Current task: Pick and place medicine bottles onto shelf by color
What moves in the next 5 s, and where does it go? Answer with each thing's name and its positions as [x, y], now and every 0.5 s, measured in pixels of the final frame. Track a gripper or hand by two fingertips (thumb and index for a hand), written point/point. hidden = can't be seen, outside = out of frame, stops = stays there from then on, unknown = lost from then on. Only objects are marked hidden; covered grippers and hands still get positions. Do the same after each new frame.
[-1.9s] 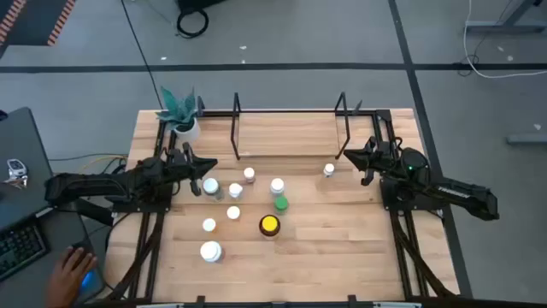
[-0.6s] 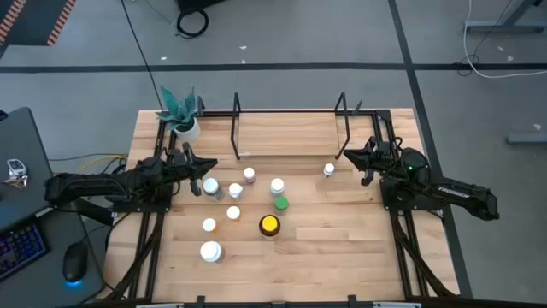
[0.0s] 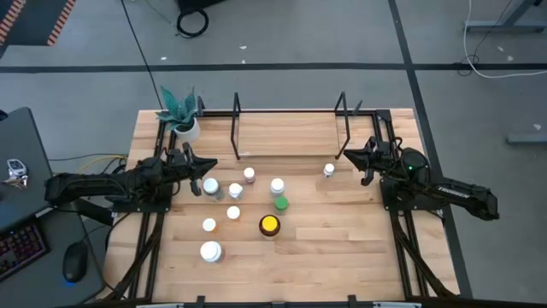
robot's left gripper: [217, 160]/[218, 162] [217, 160]/[218, 162] [217, 160]/[218, 161] [217, 160]/[218, 161] [219, 165]/[219, 166] [228, 164]/[228, 164] [239, 165]/[240, 170] [247, 167]/[248, 172] [252, 167]/[253, 176] [254, 157]/[255, 172] [253, 161]/[253, 177]

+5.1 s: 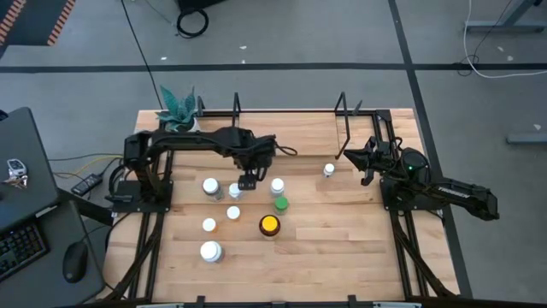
robot's left gripper: [253, 162]/[253, 178] [252, 166]/[251, 182] [249, 170]/[248, 184] [250, 173]/[249, 184] [249, 174]/[249, 183] [252, 171]/[252, 180] [255, 159]/[255, 168] [257, 138]/[258, 147] [257, 122]/[259, 131] [260, 111]/[261, 119] [263, 103]/[264, 111]

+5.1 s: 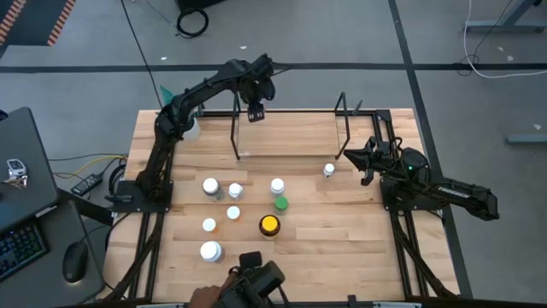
human hand: [237, 292]/[235, 272] [232, 297]/[231, 278] [233, 293]/[232, 274] [234, 289]/[232, 270] [234, 289]/[232, 270] [233, 290]/[230, 270] [234, 290]/[230, 268] [238, 292]/[235, 267] [247, 300]/[248, 275] outside outside
robot's left gripper: [258, 104]/[260, 113] [253, 111]/[256, 118] [253, 113]/[253, 121] [252, 114]/[253, 122] [251, 115]/[251, 123] [250, 115]/[251, 125] [251, 114]/[252, 127] [253, 112]/[254, 127] [266, 106]/[267, 122] [267, 118]/[268, 134] [264, 152]/[264, 168]

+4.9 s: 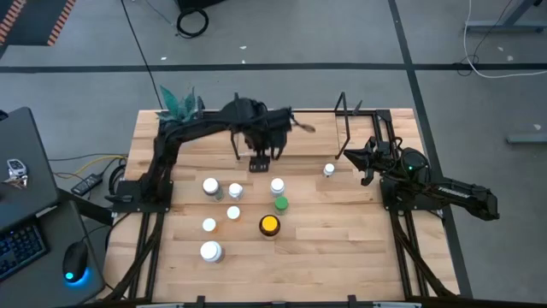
robot's left gripper: [264, 146]/[264, 162] [264, 163]/[263, 177] [251, 179]/[250, 189] [235, 183]/[236, 195] [234, 178]/[238, 196] [235, 184]/[239, 201] [233, 188]/[238, 201] [234, 190]/[237, 199] [238, 188]/[240, 197] [247, 174]/[250, 183] [255, 163]/[259, 171]

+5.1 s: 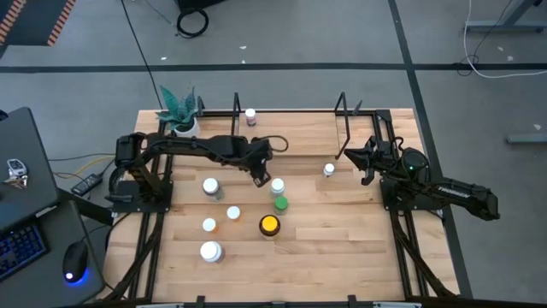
robot's left gripper: [257, 160]/[263, 168] [263, 139]/[269, 146] [259, 136]/[264, 143] [260, 140]/[262, 149] [254, 138]/[255, 147] [255, 141]/[255, 150] [254, 137]/[254, 149] [252, 137]/[251, 151] [258, 134]/[258, 148] [266, 134]/[266, 148] [267, 128]/[268, 142]

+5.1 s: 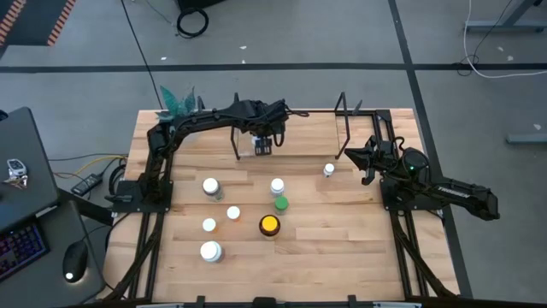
robot's left gripper: [266, 128]/[267, 141] [261, 128]/[262, 139] [257, 126]/[258, 136] [259, 122]/[260, 131] [272, 120]/[273, 125] [267, 138]/[267, 138] [250, 138]/[250, 138] [237, 139]/[237, 139] [230, 154]/[230, 154] [220, 154]/[220, 154] [214, 151]/[214, 151]

